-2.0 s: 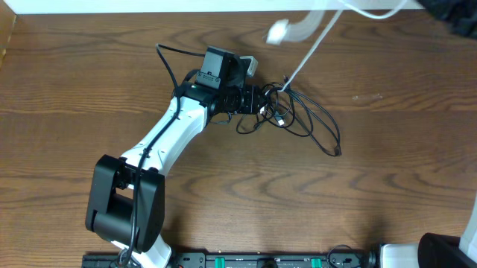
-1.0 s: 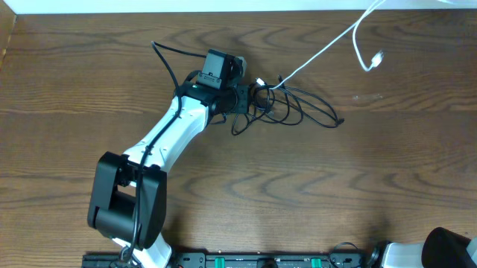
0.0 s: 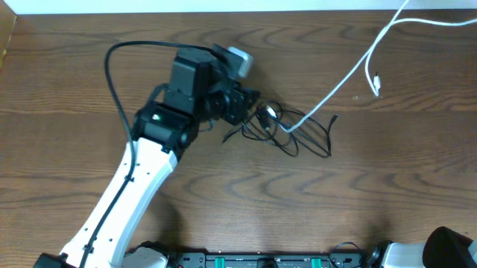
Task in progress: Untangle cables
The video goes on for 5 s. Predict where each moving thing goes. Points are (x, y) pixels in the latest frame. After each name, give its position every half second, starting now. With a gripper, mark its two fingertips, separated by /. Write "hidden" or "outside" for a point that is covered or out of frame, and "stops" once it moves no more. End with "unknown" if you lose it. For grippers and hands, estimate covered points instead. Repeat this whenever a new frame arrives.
white cable: (367, 55) (373, 60) (376, 63) (378, 63) (377, 56) (368, 49) (323, 72) (273, 103) (260, 87) (252, 85) (247, 86)
black cable: (284, 128) (291, 136) (296, 138) (301, 139) (305, 138) (298, 134) (275, 135) (265, 140) (258, 135) (256, 137) (264, 132)
robot's left gripper: (249, 88)/(265, 98) (289, 110)/(303, 126) (313, 121)/(323, 137) (322, 125)/(330, 141) (336, 137)/(338, 140) (297, 114)/(299, 114) (276, 92)/(278, 93) (263, 84)/(265, 85) (245, 77)/(246, 77) (244, 80)/(245, 81) (242, 83)/(243, 83)
robot's right gripper: outside outside outside outside outside outside outside (378, 5)/(366, 3) (283, 67)/(306, 70) (253, 126)/(275, 108) (264, 125)/(264, 124)

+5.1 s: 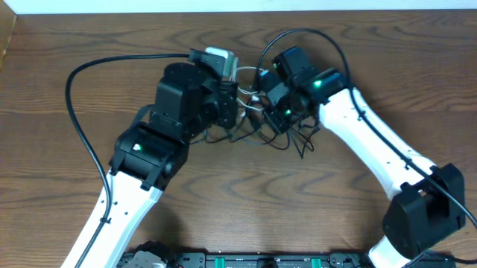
white cable: (246, 86) (227, 71) (220, 72) (174, 87) (122, 107) (95, 126) (59, 140) (33, 153) (36, 163) (35, 155) (37, 153)
black cable: (267, 130) (309, 86) (320, 89) (346, 88) (371, 86) (376, 86) (375, 86) stops
robot's left gripper: (233, 85)/(235, 85) (162, 86)/(163, 86) (141, 74)/(143, 73) (79, 84)/(81, 83) (78, 88)/(80, 87) (44, 76)/(46, 75) outside outside outside outside outside/(5, 145)
robot's right gripper: (269, 117)/(269, 117) (322, 79)/(322, 79) (336, 80)/(336, 80) (403, 77)/(403, 77) (406, 75)/(406, 75) (394, 74)/(394, 74) (391, 75)/(391, 75) stops

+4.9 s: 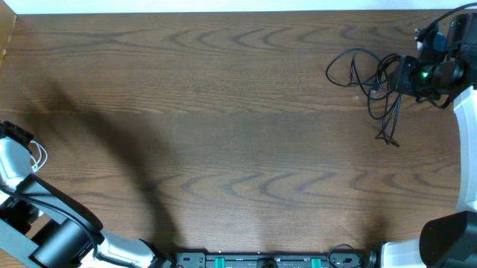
black cable: (373, 89) (373, 91) (373, 91) (373, 91) (366, 93) (332, 95) (318, 96) (301, 95) (290, 98) (285, 102) (283, 104)
robot's left gripper: outside/(6, 143) (6, 134)/(28, 108) (12, 168)/(14, 165) (1, 183)/(10, 150) (2, 183)/(12, 151) (1, 162)/(10, 131) (11, 129)/(16, 110) outside (74, 106)/(91, 91) (187, 93)/(210, 95) (226, 84)/(248, 90)
robot's right gripper: (391, 78)/(391, 78) (390, 79)/(390, 79) (390, 79)/(390, 79) (390, 79)/(390, 79) (383, 82)/(383, 82) (342, 85)/(342, 85) (333, 86)/(333, 86) (322, 85)/(322, 85) (298, 90)/(298, 90) (294, 94)/(294, 94) (294, 96)/(294, 96)

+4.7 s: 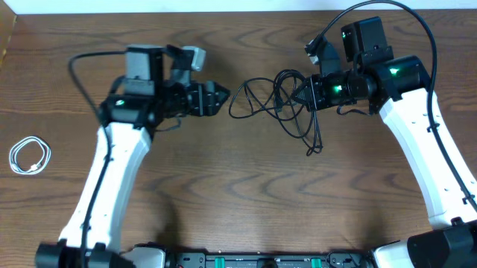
black cable: (283, 104) (283, 104) (286, 103) (288, 101) (302, 100) (276, 105) (240, 112) (237, 108) stops
robot's left gripper: (208, 89)/(230, 93) (241, 86)/(262, 93) (240, 87)/(241, 87) (178, 91)/(180, 91) (161, 95)/(162, 95) (185, 83)/(186, 83) (214, 36)/(216, 37) (224, 6)/(225, 7) stops
robot's right gripper: (294, 96)/(294, 96) (294, 96)/(294, 96) (295, 97)/(295, 97) (333, 91)/(337, 91) (369, 93)/(395, 98) (339, 104)/(371, 98) (303, 92)/(327, 88) (269, 90)/(292, 87) (262, 87)/(284, 85) (254, 93)/(275, 91) (248, 96)/(269, 95)

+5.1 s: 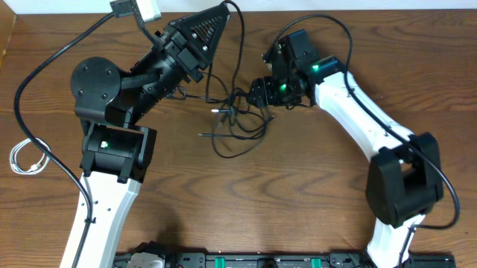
black cable: (234, 106) (233, 105) (248, 99) (275, 74) (298, 56) (285, 71) (220, 121) (222, 118) (213, 114) (199, 114) (213, 116)
robot's left gripper: (226, 8)/(227, 8) (226, 8)/(227, 8) (215, 9)/(216, 10) (170, 62)/(171, 61) (130, 87)/(132, 87) (113, 93)/(114, 93) (94, 97)/(95, 96) (141, 42)/(143, 41) (149, 10)/(151, 10) (161, 4)/(162, 4) (165, 8)/(167, 9)
robot's right gripper: (248, 100)/(269, 99) (240, 99)/(260, 98) (272, 102)/(275, 102) (319, 66)/(319, 66) (376, 18)/(376, 18) (454, 12)/(454, 12) outside (397, 32)/(434, 34) (316, 56)/(348, 50) (245, 76)/(271, 65) (214, 96)/(234, 83)

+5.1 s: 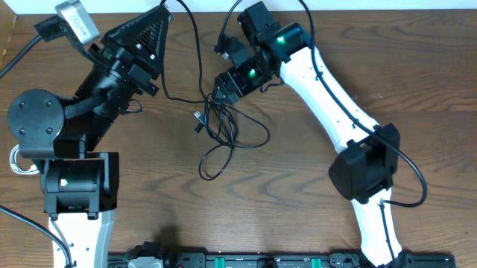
black cable: (217, 116) (214, 119) (214, 118) (260, 81) (288, 73) (282, 98) (281, 103) stops
robot's left gripper: (166, 9)/(167, 9) (169, 13)/(170, 13) (166, 15)/(168, 15) (165, 60)/(166, 59) (168, 81)/(186, 76) (230, 71)/(246, 81) (251, 57)/(269, 64) (258, 60)/(276, 66) (259, 62)/(274, 68) (267, 69)/(281, 74) (272, 70)/(279, 72)
robot's right gripper: (214, 99)/(234, 87) (212, 115)/(229, 105) (230, 110)/(230, 110) (268, 66)/(268, 66) (304, 49)/(304, 49) (304, 51)/(304, 51) (304, 54)/(304, 54) (304, 55)/(304, 55) (304, 55)/(304, 55) stops

